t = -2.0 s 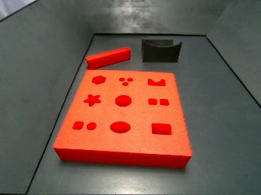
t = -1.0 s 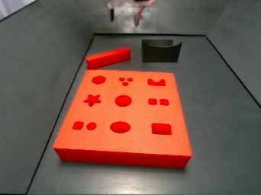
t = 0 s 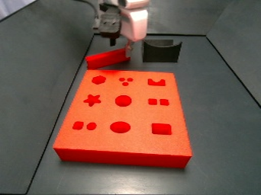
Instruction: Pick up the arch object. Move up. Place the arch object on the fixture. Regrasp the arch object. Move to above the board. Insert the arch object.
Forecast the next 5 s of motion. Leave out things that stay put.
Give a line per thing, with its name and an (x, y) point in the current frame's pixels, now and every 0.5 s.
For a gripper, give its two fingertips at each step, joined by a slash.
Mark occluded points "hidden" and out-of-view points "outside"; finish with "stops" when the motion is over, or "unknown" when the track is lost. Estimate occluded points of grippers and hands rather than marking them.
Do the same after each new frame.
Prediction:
red arch-profile bar: (108, 58) (108, 58) (109, 59) (109, 58) (109, 58) (109, 52) (108, 37) (106, 20) (106, 3) (122, 4) (138, 3)
gripper: (129, 56)/(115, 47) (128, 64)/(115, 55) (129, 66)/(116, 57) (126, 62)/(120, 58) (125, 61)/(119, 57) (126, 55)/(120, 52) (126, 42)/(120, 38) (126, 24)/(119, 21) (127, 7)/(119, 5) (140, 6)/(129, 5) (151, 5)/(139, 5)

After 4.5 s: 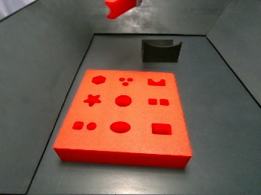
red arch-profile bar: (122, 4) (138, 3) (154, 1) (162, 0) (163, 0) (162, 10) (162, 27) (164, 35) (163, 39) stops
gripper: (140, 6)/(129, 5) (151, 5)/(139, 5) (160, 5)/(148, 5) (168, 2)/(156, 3) (170, 3)/(158, 3) (167, 20)/(156, 20) (165, 40)/(155, 40) (166, 48)/(155, 48) (174, 44)/(151, 43) (177, 26)/(153, 26) (184, 11)/(157, 9)

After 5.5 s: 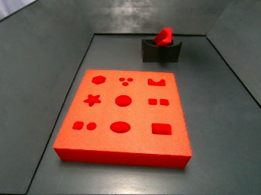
red arch-profile bar: (163, 39) (163, 39) (163, 39) (163, 39) (163, 39) (163, 39) (163, 39) (163, 39) (163, 39) (163, 33) (163, 18)
gripper: outside outside outside outside outside outside outside (181, 22)/(153, 22) (178, 40)/(152, 40) (172, 37)/(160, 37) (175, 14)/(163, 15)

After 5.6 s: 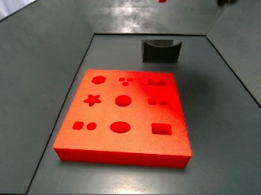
red arch-profile bar: (163, 0) hidden hidden (137, 0) (127, 0) (128, 2) (138, 5) (149, 7) (157, 13) (160, 23) (163, 33)
gripper: outside outside outside outside outside outside outside outside outside (162, 1)/outside (163, 25)/(160, 18)

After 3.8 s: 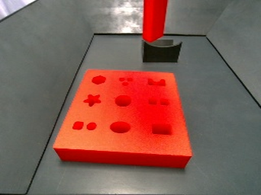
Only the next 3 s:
red arch-profile bar: (155, 9) (158, 19) (161, 29) (167, 39) (167, 47) (163, 52) (160, 55)
gripper: outside outside (161, 17)/(156, 10) (168, 32)/(166, 24) (166, 42)/(165, 34) (162, 46)/(161, 37) (159, 52)/(158, 43)

